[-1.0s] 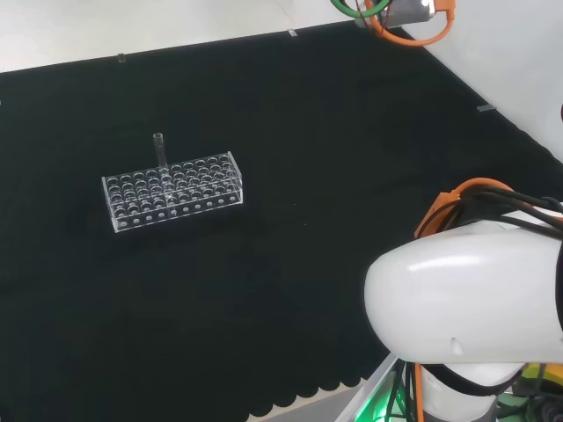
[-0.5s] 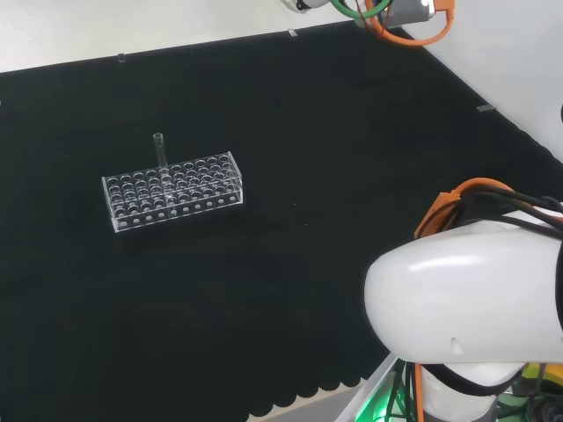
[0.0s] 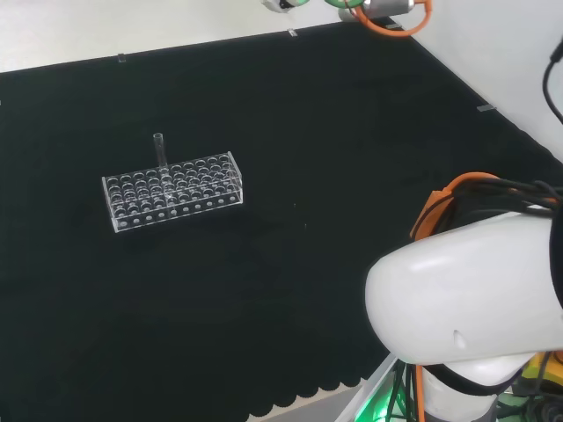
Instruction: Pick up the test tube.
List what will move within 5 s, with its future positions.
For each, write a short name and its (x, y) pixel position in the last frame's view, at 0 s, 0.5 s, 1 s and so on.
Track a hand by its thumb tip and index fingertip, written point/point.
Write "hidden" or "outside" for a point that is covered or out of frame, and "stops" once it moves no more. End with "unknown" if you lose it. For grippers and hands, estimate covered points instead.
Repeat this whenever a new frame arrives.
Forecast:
white and black robot hand: (272, 6)/(269, 0) (241, 16)/(237, 0) (213, 31)/(207, 6) (194, 61)/(189, 33) (175, 91)/(171, 59) (167, 118)/(163, 86) (163, 132)/(158, 105) (158, 146)/(152, 122) (160, 155)/(155, 133) (160, 155)/(155, 135) (152, 152)/(148, 133)

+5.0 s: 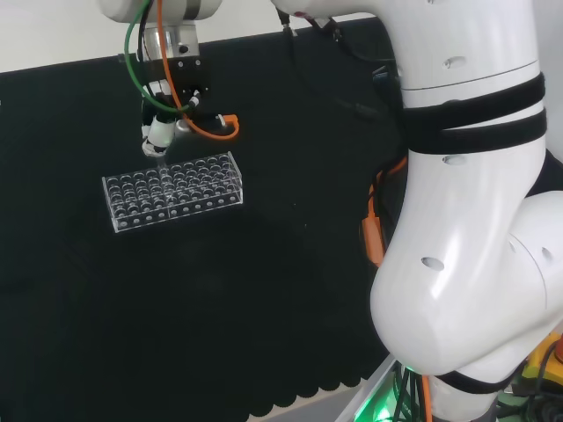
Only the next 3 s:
clear test tube: (164, 172) (162, 173) (163, 171) (161, 164) (160, 155) (160, 135) (160, 121)
white and black robot hand: (152, 152)/(148, 133) (157, 156)/(149, 142) (161, 155)/(150, 142) (161, 149)/(148, 136) (162, 142)/(147, 129) (162, 127)/(147, 114) (163, 116)/(148, 102)

